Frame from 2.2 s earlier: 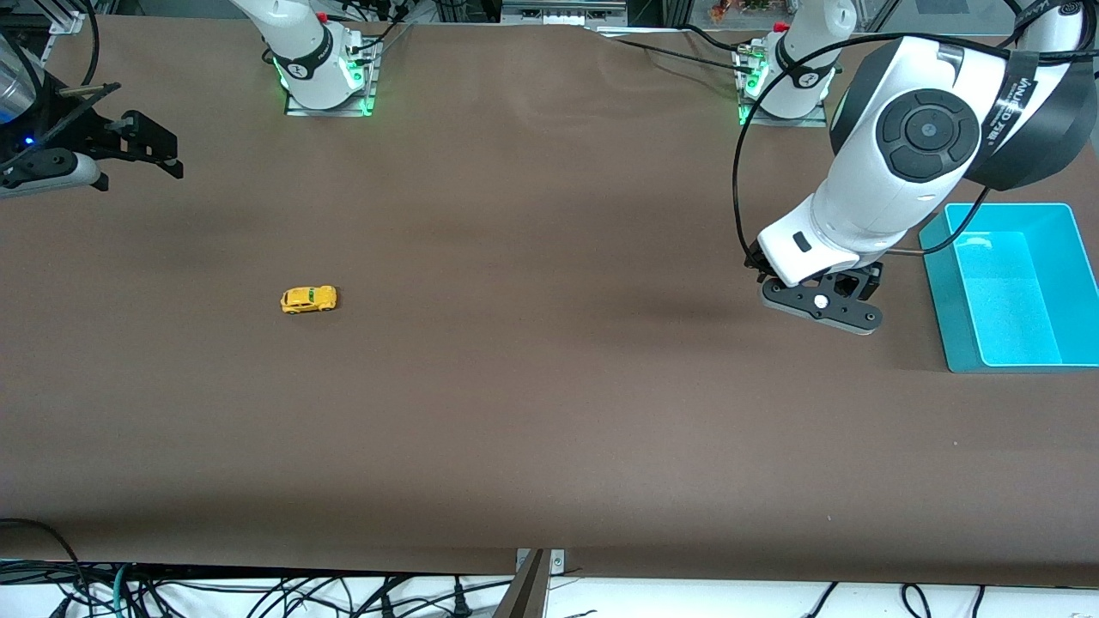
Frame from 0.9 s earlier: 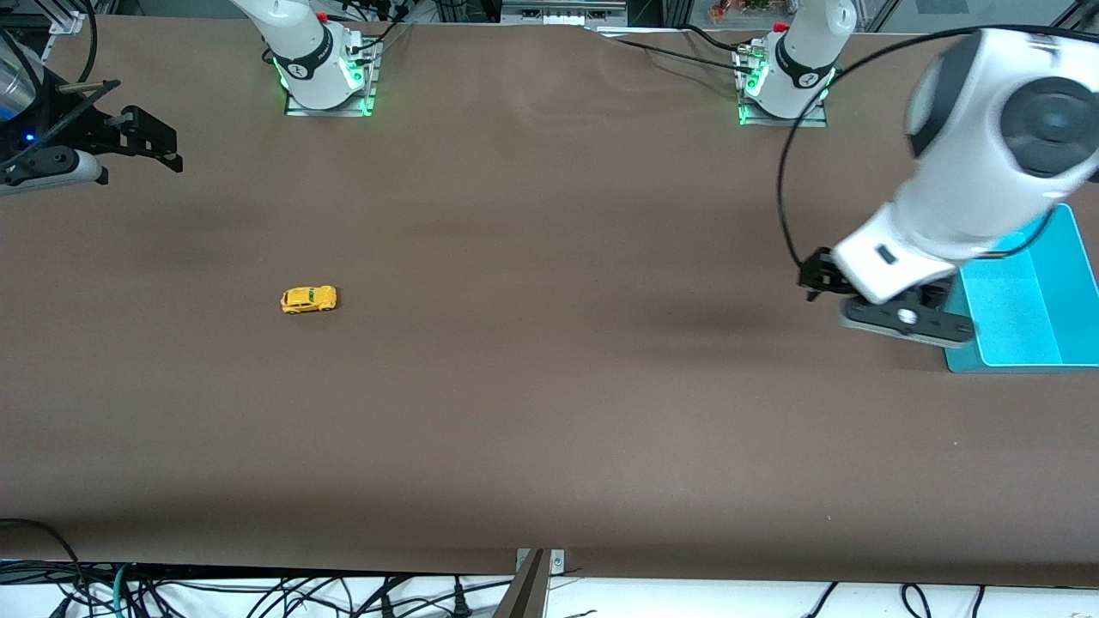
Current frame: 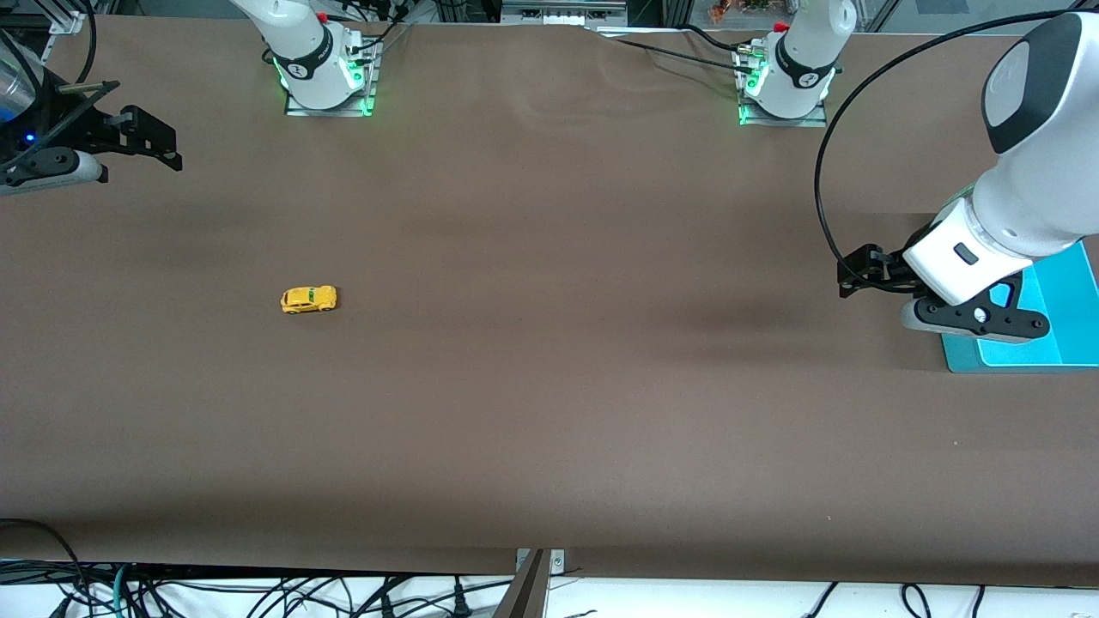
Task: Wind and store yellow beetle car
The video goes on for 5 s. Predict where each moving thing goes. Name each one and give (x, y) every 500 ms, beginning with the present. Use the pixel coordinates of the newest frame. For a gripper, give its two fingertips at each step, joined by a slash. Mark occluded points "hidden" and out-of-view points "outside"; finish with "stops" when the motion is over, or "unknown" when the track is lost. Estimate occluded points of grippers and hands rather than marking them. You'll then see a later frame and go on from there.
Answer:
robot's left gripper: (844, 289)/(912, 299) (868, 286)/(939, 291) (856, 251)/(924, 257) (858, 252)/(926, 257) (857, 250)/(924, 255) (856, 254)/(923, 260) (863, 257)/(929, 262) (888, 253)/(957, 255) (896, 255)/(964, 256) stops
robot's right gripper: (110, 176)/(177, 165) (125, 186)/(189, 175) (181, 223)/(236, 211) (232, 249)/(276, 224) (280, 300)/(296, 257) (299, 312)/(304, 269) (298, 311)/(301, 271) (305, 304)/(306, 285) (320, 304)/(321, 285) (317, 304)/(318, 285) (256, 305)/(258, 286)

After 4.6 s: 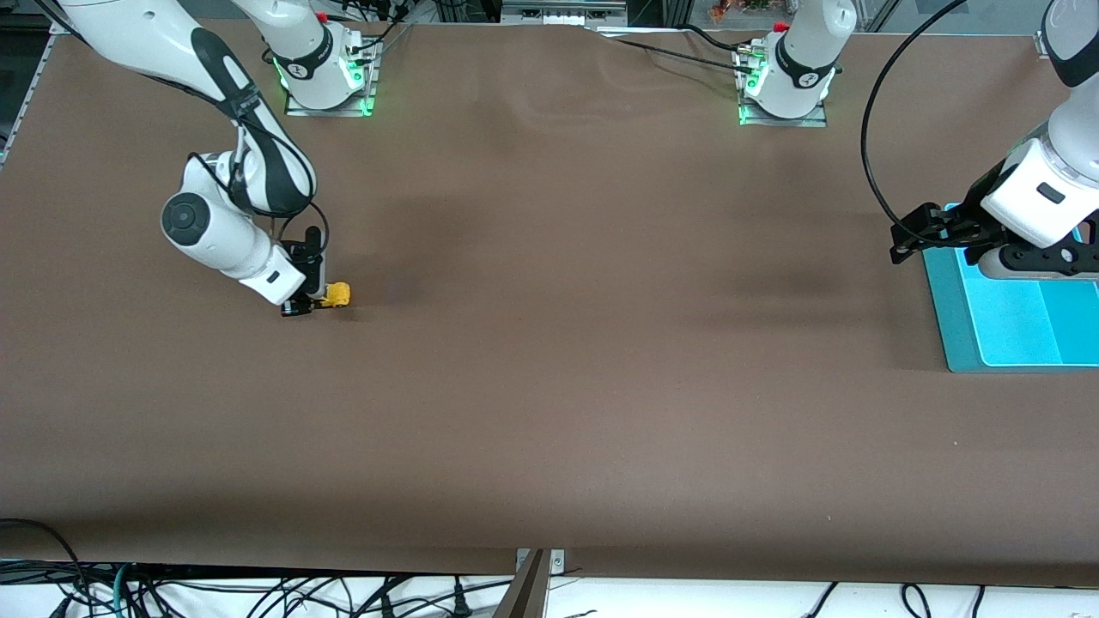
yellow beetle toy car: (323, 295) (288, 293) (254, 291) (262, 289) (347, 287) (437, 285) (511, 283) (520, 283) stops
robot's left gripper: (895, 256)/(963, 258) (899, 257)/(967, 258) (903, 258)/(972, 258) (902, 257)/(971, 258) (902, 257)/(970, 258) (899, 251)/(966, 251) (880, 242)/(947, 244) (748, 217)/(809, 234) (578, 230)/(623, 260) (518, 246)/(536, 286) (521, 248)/(531, 290)
robot's right gripper: (314, 304)/(314, 285) (246, 304)/(248, 285) (227, 299)/(229, 280) (229, 305)/(232, 273) (204, 316)/(211, 269) (151, 276)/(181, 225) (140, 251)/(189, 206) (158, 225)/(220, 199) (161, 207)/(227, 195) stops

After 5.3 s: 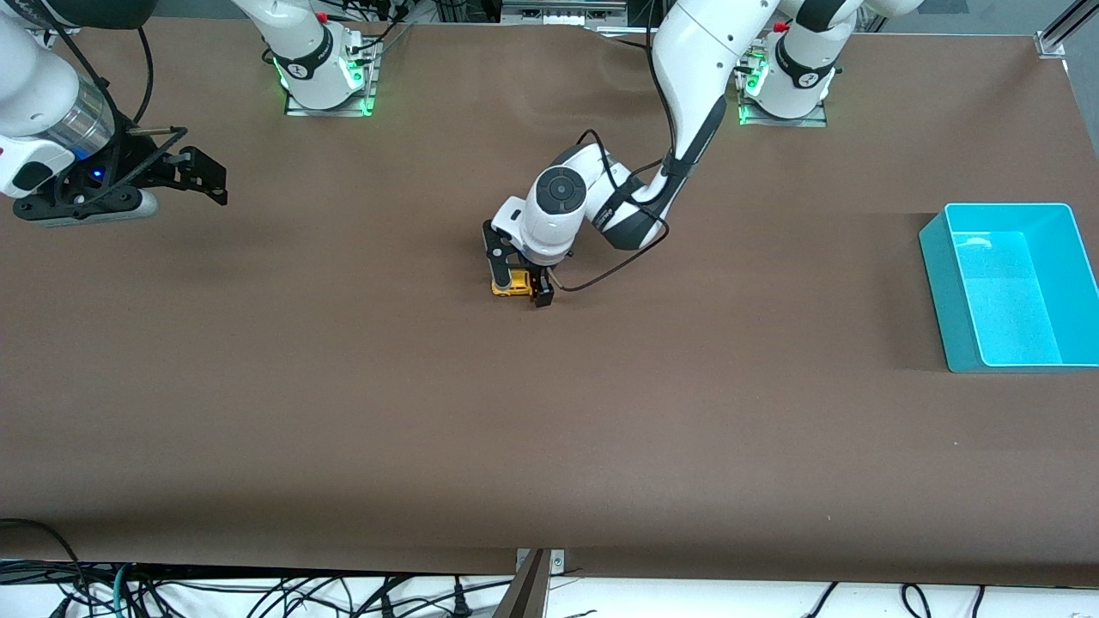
yellow beetle toy car: (520, 283) (520, 283) (517, 293) (600, 325) (784, 342) (975, 304) (1013, 307) (1009, 308) (997, 307) stops
robot's left gripper: (524, 257)/(535, 297) (517, 263)/(526, 299) (518, 282)/(523, 302) (599, 309)/(610, 331) (792, 322)/(807, 342) (978, 283)/(995, 301) (1023, 293)/(1034, 314) (1015, 292)/(1021, 313) (1015, 293)/(1025, 333) (1041, 293)/(1054, 343) (1005, 288)/(1036, 338)

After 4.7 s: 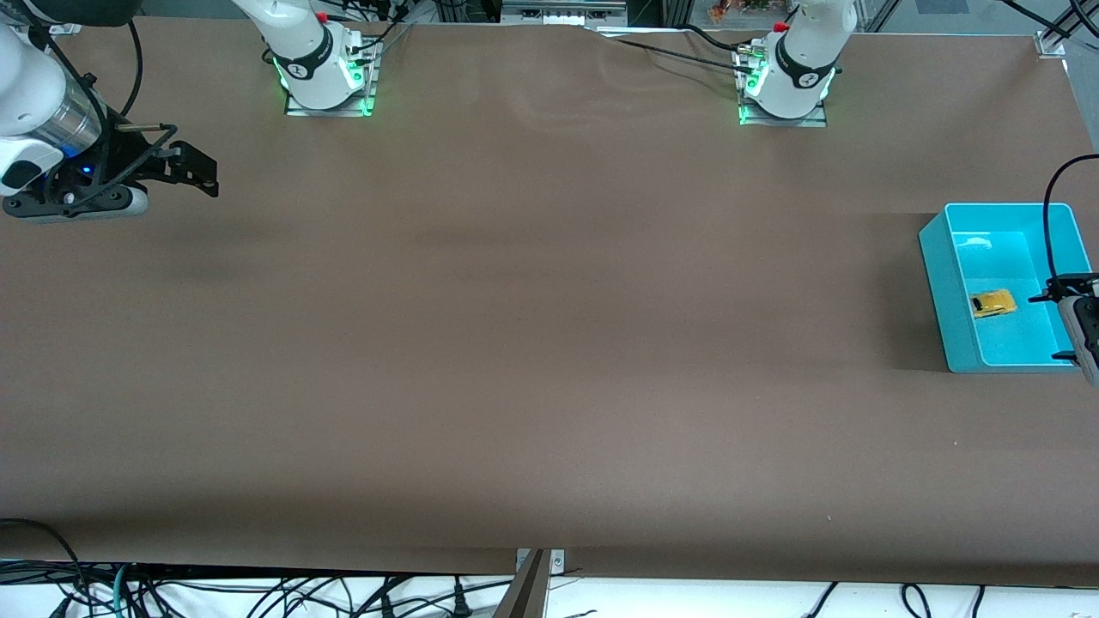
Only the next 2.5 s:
robot's left gripper: (1037, 301)/(1059, 353) (979, 273)/(1017, 321) (909, 255)/(966, 291) (891, 259)/(961, 260) (911, 235)/(981, 242) (913, 234)/(982, 241)

